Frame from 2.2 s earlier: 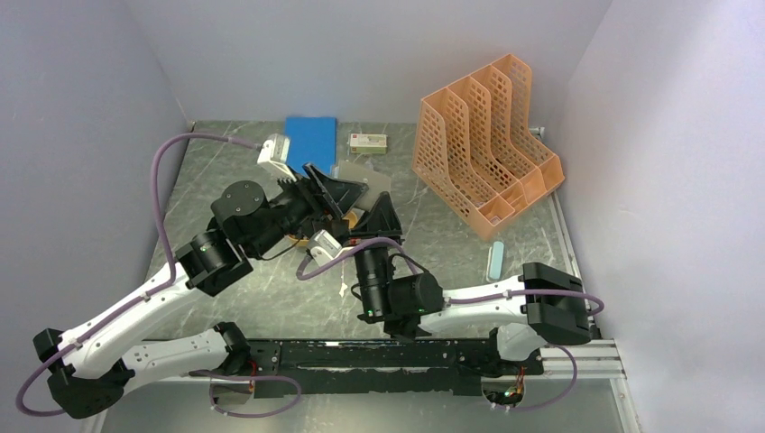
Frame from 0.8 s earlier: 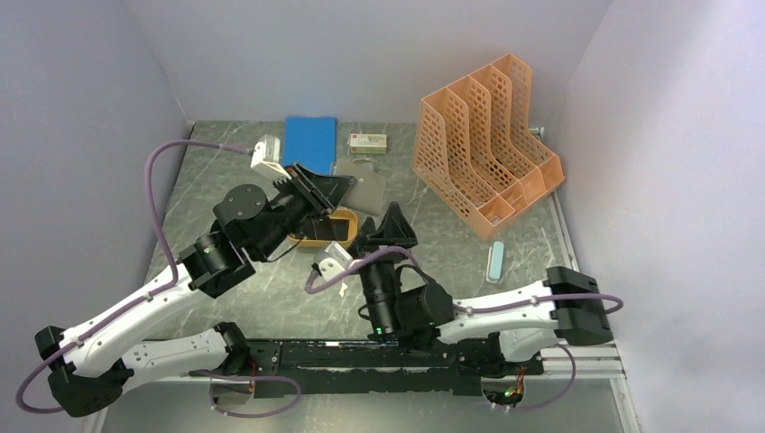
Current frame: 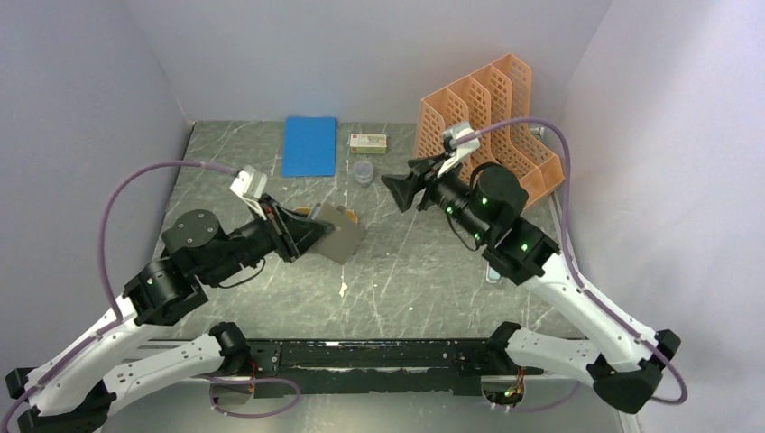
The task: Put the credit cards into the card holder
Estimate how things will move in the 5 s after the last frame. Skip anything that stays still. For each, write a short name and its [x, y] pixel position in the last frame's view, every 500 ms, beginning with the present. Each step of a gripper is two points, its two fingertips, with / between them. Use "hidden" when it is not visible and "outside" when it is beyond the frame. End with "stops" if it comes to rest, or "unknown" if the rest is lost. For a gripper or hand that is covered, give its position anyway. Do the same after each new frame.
grey card holder: [336, 232] [375, 271] [382, 262] [372, 270] [368, 270] [366, 269] stops
robot's left gripper: [329, 221]/[333, 223] [372, 256]/[374, 257] [379, 248]/[381, 248] [368, 256]/[370, 256] [365, 256]/[368, 256] [363, 257]/[366, 257] stops
robot's right gripper: [384, 174]/[408, 161] [417, 207]/[431, 194] [419, 227]/[432, 214] [395, 239]/[404, 227] [385, 250]/[392, 241] [387, 246]/[392, 242] [387, 250]/[391, 245] [388, 248]/[388, 248] [385, 256]/[386, 255] stops

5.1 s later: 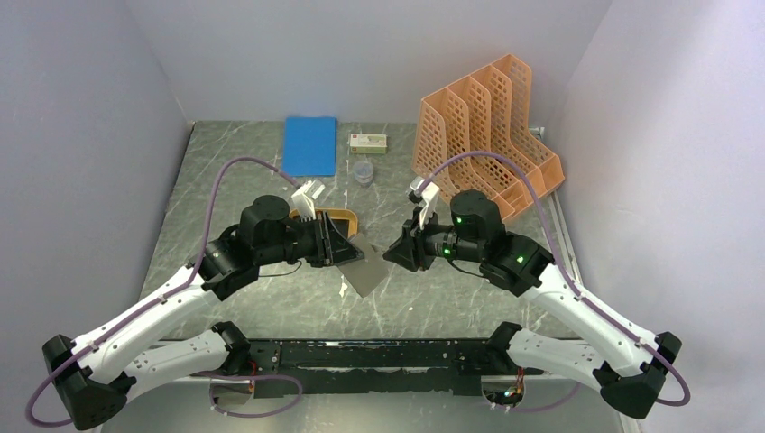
robot's right gripper: [384, 254]/[389, 248] [384, 251]/[386, 249] [383, 252]/[383, 252] [379, 255]/[379, 255] [373, 258]/[373, 258] [371, 261]/[371, 261] [371, 260]/[372, 260] [370, 259]/[371, 259] [367, 259]/[368, 259] stops

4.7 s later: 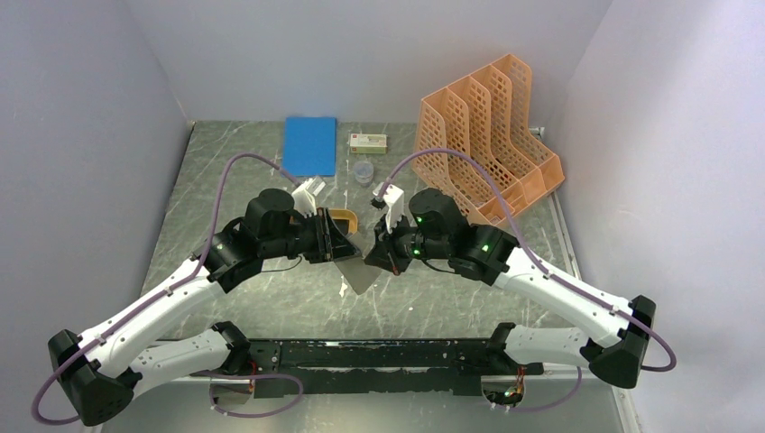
grey card holder: [359, 263] [358, 262] [357, 260] [351, 254] [347, 255] [347, 263] [347, 271] [376, 223] [392, 255] [389, 262] [388, 266]
robot's left gripper: [357, 252]/[360, 252] [357, 252]/[360, 251] [355, 250]/[358, 250] [352, 243]/[355, 243] [341, 242]/[343, 244] [347, 255]/[348, 258] [346, 261]/[346, 265] [313, 221]/[330, 238] [282, 231]/[310, 237] [286, 240]/[314, 247] [291, 241]/[318, 249]
robot's right gripper: [366, 260]/[366, 260] [363, 262]/[363, 262] [361, 268]/[366, 261] [372, 258]/[383, 240] [366, 268]/[381, 248] [360, 281]/[366, 260] [358, 287]/[357, 280] [380, 243]/[382, 240] [394, 267]/[398, 267] [389, 270]/[393, 272] [388, 274]/[391, 276]

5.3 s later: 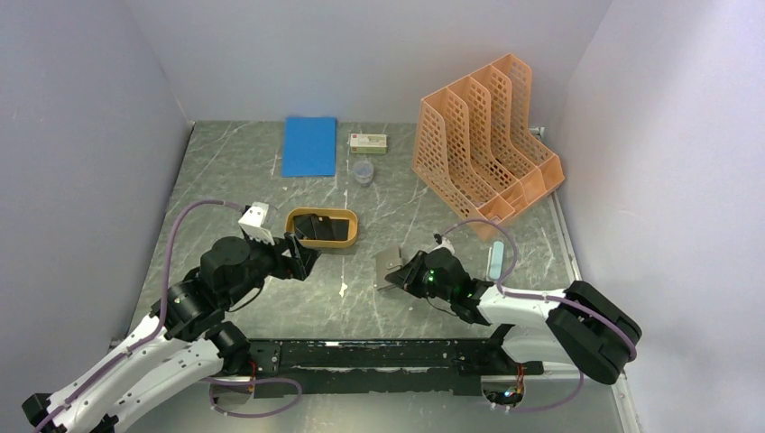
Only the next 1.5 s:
robot's right gripper: [389, 277]/[392, 279] [391, 280]/[394, 281] [392, 281]/[405, 287] [402, 274]/[412, 277]

